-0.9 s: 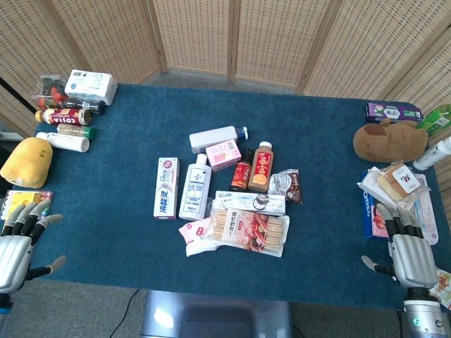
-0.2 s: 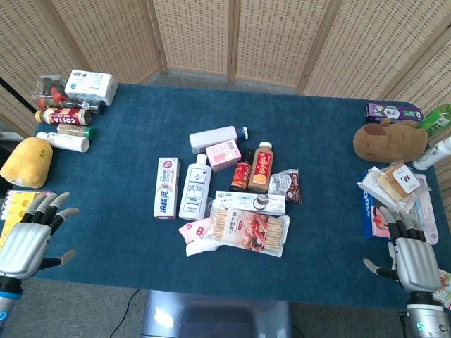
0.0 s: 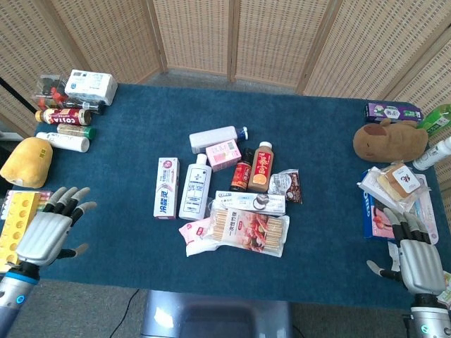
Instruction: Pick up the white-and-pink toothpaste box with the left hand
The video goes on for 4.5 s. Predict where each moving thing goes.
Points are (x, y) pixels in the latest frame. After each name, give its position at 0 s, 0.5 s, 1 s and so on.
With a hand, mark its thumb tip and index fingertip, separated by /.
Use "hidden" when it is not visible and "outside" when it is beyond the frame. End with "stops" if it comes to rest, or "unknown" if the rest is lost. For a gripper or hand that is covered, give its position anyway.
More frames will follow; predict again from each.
white-and-pink toothpaste box: (166, 188) (166, 188) (166, 188) (160, 185) (143, 182) (140, 182) (140, 182) (141, 186) (140, 176) (140, 170)
left hand: (87, 246)/(96, 204) (135, 235)/(152, 197) (159, 237)/(180, 203) (150, 237)/(173, 204) (112, 232)/(130, 194) (103, 227)/(113, 180) (124, 211)/(131, 167) (140, 199)/(142, 172) (141, 192)/(138, 163) (141, 188)/(135, 157)
right hand: (367, 262)/(385, 209) (386, 266)/(409, 213) (397, 267)/(425, 215) (401, 268)/(431, 215) (398, 267)/(427, 214) (391, 268)/(419, 214) (404, 275)/(437, 221) (407, 277)/(443, 225) (398, 275)/(431, 224) (393, 274)/(424, 223)

